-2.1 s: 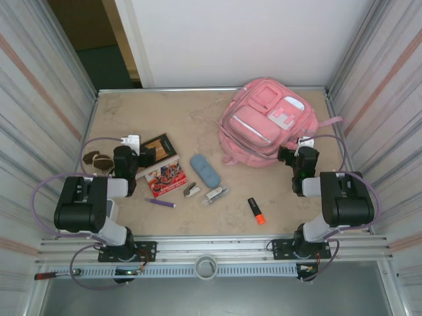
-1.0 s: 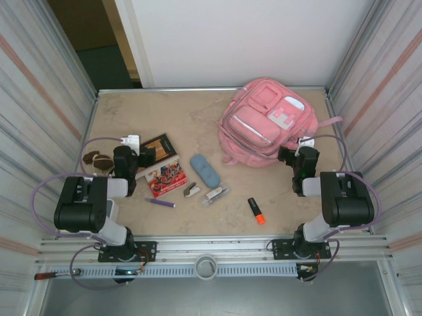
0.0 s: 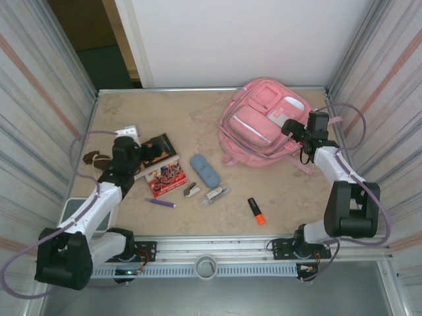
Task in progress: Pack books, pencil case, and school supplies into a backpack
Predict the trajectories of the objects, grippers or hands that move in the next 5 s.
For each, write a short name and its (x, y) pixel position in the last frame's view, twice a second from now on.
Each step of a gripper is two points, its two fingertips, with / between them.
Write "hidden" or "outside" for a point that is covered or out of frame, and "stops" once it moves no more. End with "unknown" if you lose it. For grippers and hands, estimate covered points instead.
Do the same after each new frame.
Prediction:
pink backpack: (267, 122) (267, 122) (267, 121) (268, 120) (260, 122) (262, 123) (260, 122) (251, 122) (248, 121) stops
robot's left gripper: (138, 144)/(160, 139) (200, 154)/(222, 156) (228, 155)/(248, 156) (224, 142)/(241, 140) (215, 134)/(220, 134) (218, 135)/(220, 135) (214, 133)/(216, 133) (194, 128)/(207, 129) (226, 159)/(236, 168) (235, 153)/(241, 158) (237, 150)/(242, 153)
robot's right gripper: (290, 124)/(310, 135) (300, 136)/(307, 144) (297, 139)/(298, 140) (289, 139)/(289, 139) (269, 147)/(271, 149) (282, 148)/(289, 159) (282, 149)/(283, 152) (267, 146)/(267, 147) (264, 140)/(264, 141) stops

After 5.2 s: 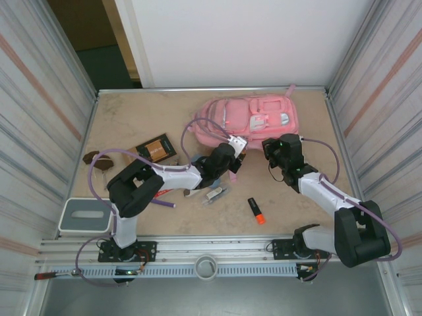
pink backpack: (247, 122) (248, 122) (250, 123) (252, 124) (257, 123) stops
robot's left gripper: (238, 148)/(243, 152) (241, 149)/(242, 150) (233, 151)/(234, 151) (216, 147)/(217, 147) (231, 153)/(231, 153) (242, 160)/(242, 160) (240, 163)/(240, 164) (236, 164)/(236, 165) (230, 160)/(231, 161) (232, 161)/(233, 162) (223, 156)/(224, 156)
robot's right gripper: (264, 140)/(264, 140) (264, 140)/(264, 141) (269, 144)/(269, 144) (278, 142)/(278, 142) (284, 135)/(288, 142) (276, 148)/(284, 161) (265, 154)/(268, 158) (267, 149)/(278, 155) (251, 154)/(267, 146) (244, 160)/(251, 151) (251, 153)/(251, 152)

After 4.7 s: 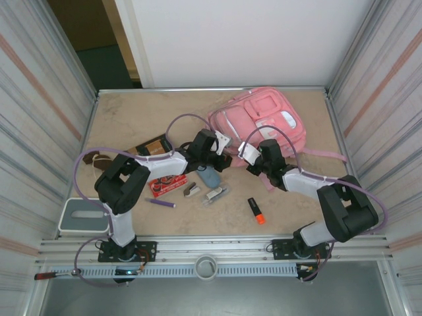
pink backpack: (257, 125) (257, 126) (258, 128) (259, 128) (261, 129) (263, 130) (265, 131) stops
robot's left gripper: (232, 161)/(232, 161) (219, 154)/(219, 154) (225, 160)/(226, 160) (227, 158)/(227, 158) (209, 145)/(210, 145) (216, 154)/(216, 154) (218, 156)/(218, 156) (220, 155)/(221, 155) stops
robot's right gripper: (248, 153)/(248, 153) (251, 152)/(252, 152) (244, 159)/(253, 148) (238, 155)/(239, 154) (249, 156)/(249, 155) (250, 160)/(254, 155) (233, 156)/(240, 147) (233, 154)/(234, 153) stops

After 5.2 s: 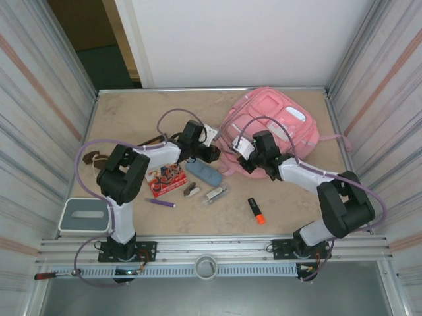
pink backpack: (268, 131) (268, 134) (269, 135) (269, 138) (264, 138) (259, 137) stops
robot's left gripper: (220, 155)/(220, 155) (220, 155)/(220, 155) (225, 153)/(225, 154) (222, 153)/(222, 153) (218, 139)/(219, 139) (214, 133)/(214, 133) (210, 141)/(210, 141) (227, 155)/(227, 156) (226, 155)/(226, 155) (223, 151)/(224, 151) (217, 140)/(217, 140)
robot's right gripper: (239, 153)/(240, 153) (246, 156)/(250, 152) (231, 154)/(240, 146) (239, 147)/(239, 147) (252, 141)/(252, 141) (255, 136)/(255, 136) (257, 134)/(258, 133) (262, 152)/(274, 147) (239, 158)/(247, 151) (255, 151)/(255, 151) (258, 150)/(258, 150)

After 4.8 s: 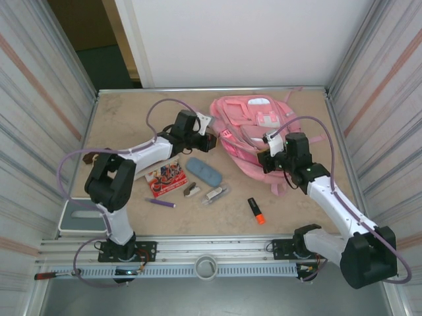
pink backpack: (256, 137) (257, 136) (258, 135) (257, 135) (257, 134) (251, 130) (243, 128) (239, 129) stops
brown and black book: (150, 155) (150, 155) (150, 155) (150, 155) (150, 155) (150, 155) (150, 155) (150, 155) (152, 155) (157, 152) (158, 151)
robot's left gripper: (216, 141)/(217, 141) (209, 138)/(213, 139) (188, 136)/(200, 139) (203, 138)/(218, 145) (226, 143)/(239, 146) (221, 141)/(234, 143) (201, 122)/(218, 130) (127, 145)/(145, 138) (129, 166)/(143, 155) (154, 173)/(169, 166) (137, 157)/(155, 150)
robot's right gripper: (259, 150)/(259, 150) (256, 148)/(256, 148) (233, 136)/(239, 134) (262, 141)/(278, 142) (269, 143)/(281, 148) (268, 134)/(269, 135) (258, 119)/(259, 120) (256, 121)/(267, 126) (220, 137)/(234, 138) (215, 141)/(229, 141) (182, 143)/(196, 142)

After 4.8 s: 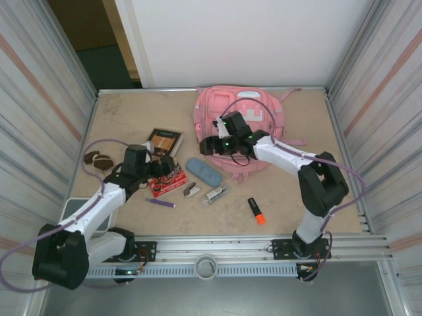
brown and black book: (159, 151) (158, 151) (157, 151) (155, 149) (163, 142) (179, 133) (194, 125) (197, 119) (200, 115) (205, 115) (250, 115)
robot's left gripper: (154, 167)/(171, 162) (129, 143)/(146, 135) (138, 148)/(152, 141) (140, 152)/(153, 145) (135, 144)/(148, 136) (154, 135)/(164, 127) (188, 128)/(191, 127) (188, 123)/(189, 123) (194, 121)/(194, 121) (194, 118)/(195, 117) (201, 119)/(210, 119)
robot's right gripper: (200, 146)/(213, 145) (169, 139)/(184, 142) (166, 139)/(179, 143) (168, 137)/(170, 138) (171, 129)/(172, 129) (195, 114)/(196, 115) (210, 108)/(211, 108) (220, 115)/(226, 119) (209, 121)/(214, 123) (212, 117)/(212, 118) (252, 115)/(252, 116)

